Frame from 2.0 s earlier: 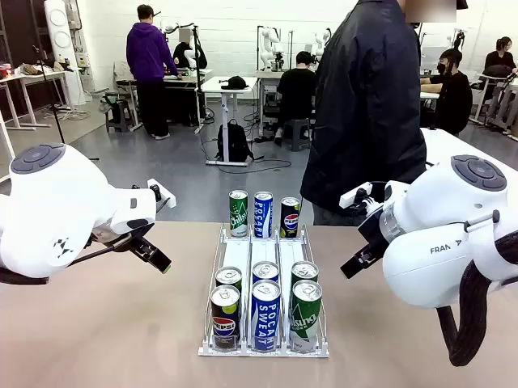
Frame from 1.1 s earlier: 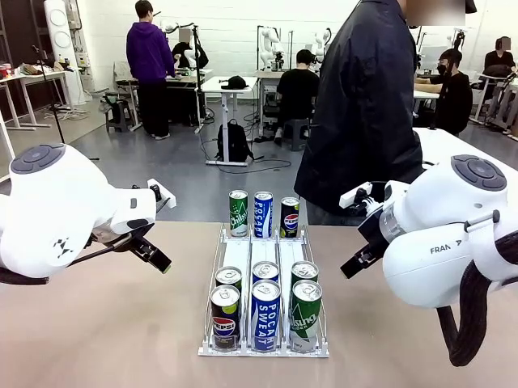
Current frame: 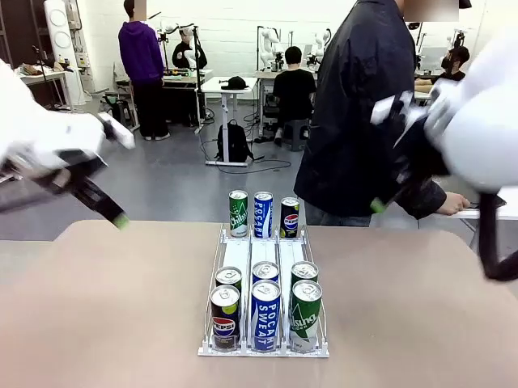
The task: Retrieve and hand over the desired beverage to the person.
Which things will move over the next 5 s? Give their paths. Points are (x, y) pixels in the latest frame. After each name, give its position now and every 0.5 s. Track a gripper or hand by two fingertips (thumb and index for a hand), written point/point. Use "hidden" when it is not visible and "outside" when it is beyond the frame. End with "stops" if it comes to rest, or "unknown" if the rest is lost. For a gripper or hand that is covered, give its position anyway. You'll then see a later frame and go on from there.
black serving tray: (463, 184) (450, 160) (427, 158) (346, 152) (326, 161) (312, 168) (294, 165) (250, 163) (210, 163) (179, 163) (181, 163)
short black Pepsi can: (290, 217) (290, 217) (290, 217) (290, 217) (290, 217) (290, 217) (290, 217) (290, 215) (290, 204) (289, 174) (285, 69)
hand on the left: (469, 202)/(463, 208) (452, 170)/(451, 177) (394, 157)/(393, 166) (282, 142)/(285, 150) (255, 146)/(258, 154) (235, 150)/(238, 158) (221, 149)/(224, 157) (182, 150)/(185, 158) (144, 147)/(150, 155) (115, 144)/(123, 153) (118, 146)/(126, 154)
hand on the right: outside (420, 133)/(426, 137) (414, 137)/(421, 143) (398, 139)/(397, 147) (387, 149)/(385, 157) (380, 158)/(378, 167) (364, 156)/(362, 164) (327, 153)/(326, 164) (305, 164)/(312, 174) (288, 151)/(298, 160) (294, 37)/(287, 49)
robot's left gripper: (126, 227)/(100, 206) (66, 189)/(41, 166) (75, 197)/(51, 174) (52, 172)/(28, 153) outside outside outside stops
robot's right gripper: (408, 194)/(376, 211) (449, 150)/(412, 169) (447, 149)/(410, 168) (481, 139)/(443, 154) outside outside outside stops

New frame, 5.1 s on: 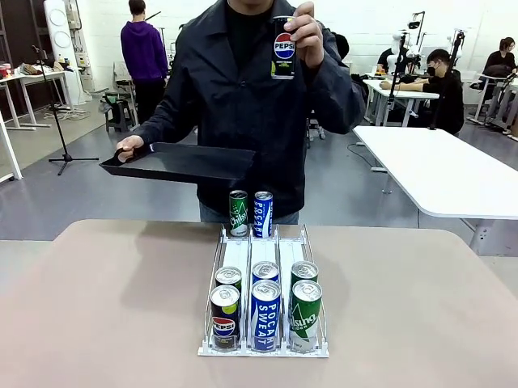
black serving tray: (181, 162) (180, 162) (178, 161) (180, 164) (189, 165) (225, 164) (272, 163) (277, 167) (271, 166) (260, 165) (250, 163)
short black Pepsi can: (284, 48) (282, 52) (283, 103) (290, 189) (290, 217) stops
hand on the left: (118, 146)/(127, 154) (117, 143)/(125, 152) (116, 142)/(125, 151) (118, 144)/(127, 152) (126, 145)/(135, 154) (157, 149)/(165, 156) (202, 151)/(205, 159) (208, 155)/(210, 163) outside outside outside
hand on the right: (295, 14)/(285, 27) (294, 17)/(283, 31) (296, 70)/(288, 86) (288, 165)/(297, 169) (287, 190)/(297, 194) (305, 161)/(309, 172) (341, 152)/(340, 162) (346, 156)/(341, 167) (340, 156)/(336, 166) (330, 154)/(327, 164) (320, 153)/(317, 161)
robot's left gripper: outside outside outside outside outside outside (97, 194)/(77, 174) (202, 290)/(157, 260) (218, 280)/(170, 262) (217, 290)/(169, 269) (223, 306)/(173, 291)

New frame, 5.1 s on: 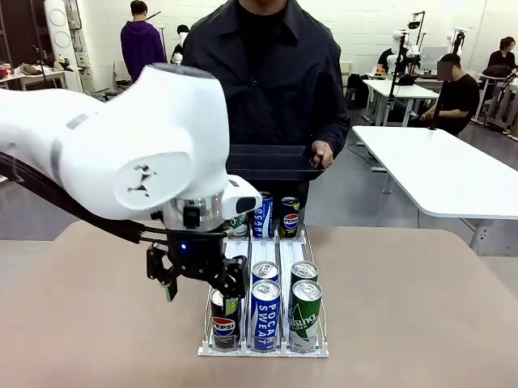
black serving tray: (248, 162) (245, 162) (245, 162) (246, 163) (246, 164) (246, 164) (248, 166) (252, 170) (256, 179) (258, 196) (259, 200)
tall black Pepsi can: (226, 318) (226, 318) (226, 318) (226, 318) (224, 318) (222, 318) (221, 292) (220, 227) (221, 186) (226, 183) (227, 182)
tall black Pepsi can: (229, 297) (229, 297) (229, 297) (229, 297) (229, 297) (229, 297) (228, 302) (227, 312) (226, 318) stops
hand on the left: outside outside outside outside outside outside outside outside (175, 167)/(180, 176) (170, 181)/(175, 190) (170, 185)/(175, 194)
hand on the right: (318, 153)/(315, 161) (316, 152)/(313, 161) (316, 152)/(313, 161) (317, 152)/(314, 161) (318, 153)/(314, 162) (318, 154)/(315, 162) (321, 155)/(318, 163) (328, 157)/(324, 166) (336, 165)/(332, 174) (346, 182)/(341, 190) (348, 186)/(344, 194)
robot's left gripper: (226, 311)/(176, 299) (236, 311)/(186, 307) (241, 304)/(193, 302) (245, 301)/(198, 299) (231, 305)/(210, 305) (230, 308)/(214, 307) (238, 295)/(208, 293) (227, 210)/(194, 205) (241, 169)/(209, 165) stops

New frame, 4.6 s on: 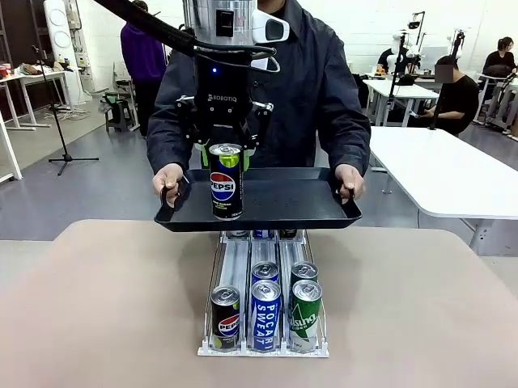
black serving tray: (258, 200) (260, 201) (261, 201) (260, 201) (260, 201) (261, 201) (262, 202) (267, 188) (276, 164) (275, 158) (271, 158)
tall black Pepsi can: (227, 182) (227, 182) (221, 181) (209, 169) (215, 177) (218, 181) (220, 182) (228, 168) (240, 144) (241, 139) (238, 138)
hand on the left: (169, 184)/(174, 193) (171, 185)/(176, 194) (171, 185)/(176, 195) (171, 185)/(176, 194) (172, 185)/(176, 193) (173, 185)/(177, 194) (174, 186)/(179, 195) (184, 172)/(188, 180) (199, 148)/(203, 156) (201, 143)/(204, 151) (200, 143)/(203, 150)
hand on the right: (348, 185)/(343, 193) (349, 187)/(344, 195) (349, 188)/(344, 196) (347, 188)/(342, 196) (348, 189)/(343, 196) (349, 189)/(344, 196) (350, 190)/(345, 197) (351, 177)/(347, 185) (353, 155)/(348, 162) (349, 149)/(346, 157) (345, 148)/(342, 156)
robot's left gripper: (243, 169)/(211, 165) (243, 169)/(211, 165) (236, 169)/(206, 165) (223, 160)/(196, 158) (228, 169)/(203, 168) (236, 167)/(201, 165) (239, 162)/(199, 160) (207, 128)/(163, 123) (162, 161)/(114, 156) (167, 155)/(119, 150) (135, 101)/(98, 112)

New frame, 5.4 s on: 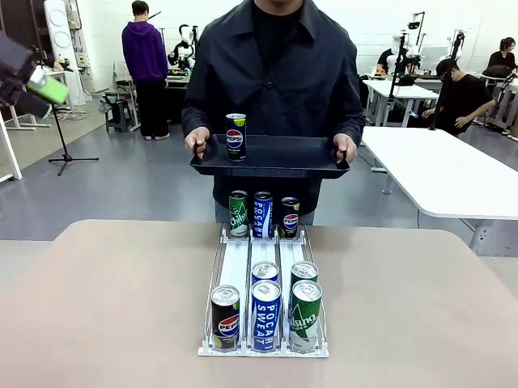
black serving tray: (269, 157) (253, 156) (235, 155) (198, 151) (175, 149) (173, 150) (173, 151) (173, 151) (174, 152) (174, 153) (177, 155)
blue Pocari Sweat can: (263, 215) (263, 215) (263, 215) (263, 215) (267, 172) (275, 83) (274, 65) (274, 48) (266, 127) (261, 182) (259, 216)
tall black Pepsi can: (236, 137) (219, 136) (201, 134) (168, 129) (146, 127) (143, 129) (143, 130) (143, 130) (145, 131) (145, 133) (148, 134)
hand on the left: (199, 142)/(202, 150) (183, 142)/(186, 149) (166, 141)/(168, 148) (137, 131)/(143, 138) (119, 127)/(127, 134) (117, 132)/(126, 138) (117, 132)/(126, 139) (117, 133)/(126, 139) (119, 133)/(128, 140) stops
hand on the right: (342, 147)/(339, 155) (328, 145)/(326, 156) (312, 144)/(311, 158) (282, 176)/(276, 186) (270, 148)/(262, 156) (281, 51)/(275, 59) (280, 30)/(275, 44) (280, 9)/(274, 30) (268, 97)/(265, 109) (262, 157)/(258, 165) (262, 187)/(258, 195)
robot's left gripper: (65, 99)/(49, 113) (36, 114)/(28, 121) stops

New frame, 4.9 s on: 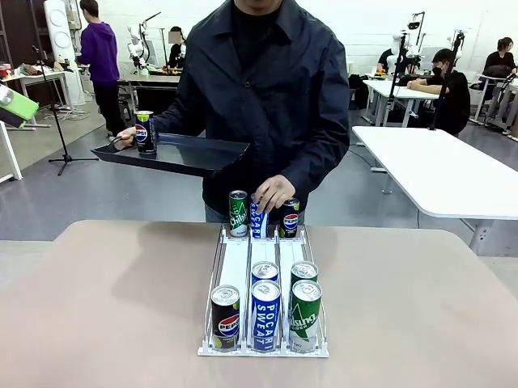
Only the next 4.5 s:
black serving tray: (175, 154) (186, 157) (259, 159) (287, 165) (291, 170) (283, 168) (272, 165) (265, 163) stops
tall black Pepsi can: (146, 133) (158, 135) (226, 141) (251, 145) hidden hidden hidden hidden hidden hidden
hand on the left: (118, 135)/(127, 142) (126, 138)/(136, 145) (189, 149)/(192, 156) outside outside outside outside outside outside outside
hand on the right: (259, 194)/(254, 200) (275, 158)/(273, 172) (331, 147)/(329, 157) (354, 156)/(353, 167) (357, 159)/(356, 169) (350, 157)/(346, 165) (340, 153)/(334, 160) (334, 151)/(326, 157) stops
robot's left gripper: (32, 115)/(25, 122) (32, 115)/(25, 122) (67, 126)/(54, 128) (217, 184)/(168, 173) (267, 228)/(210, 217) (274, 227)/(218, 221) (278, 239)/(222, 232) (286, 283)/(231, 277) (286, 290)/(234, 285) (289, 296)/(239, 292)

